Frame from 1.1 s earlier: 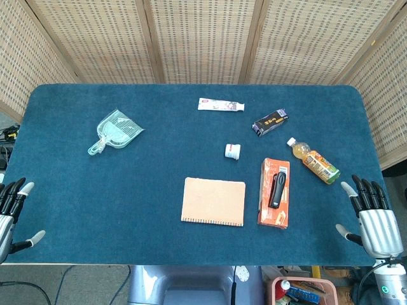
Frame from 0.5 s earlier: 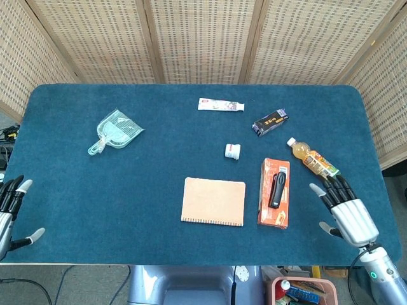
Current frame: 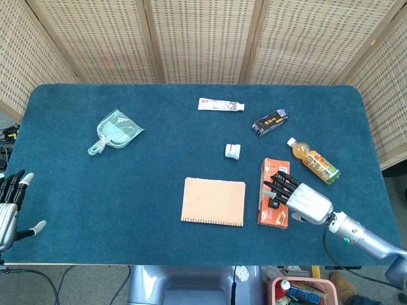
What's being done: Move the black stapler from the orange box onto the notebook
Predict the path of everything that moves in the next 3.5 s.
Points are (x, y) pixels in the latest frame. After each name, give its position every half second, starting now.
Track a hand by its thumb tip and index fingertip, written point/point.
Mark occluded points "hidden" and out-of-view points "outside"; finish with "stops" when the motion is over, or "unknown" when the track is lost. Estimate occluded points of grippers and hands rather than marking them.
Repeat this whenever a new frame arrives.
black stapler: (277, 190) (277, 190) (271, 187) (233, 195) (214, 207) (218, 201) (219, 198) (219, 198)
right robot hand: (293, 215)/(264, 192) (275, 205)/(264, 194) (268, 200)/(257, 201) (231, 206)/(220, 209) (211, 215)/(200, 217) (214, 211)/(200, 210) (220, 209)/(202, 199) (229, 206)/(209, 189)

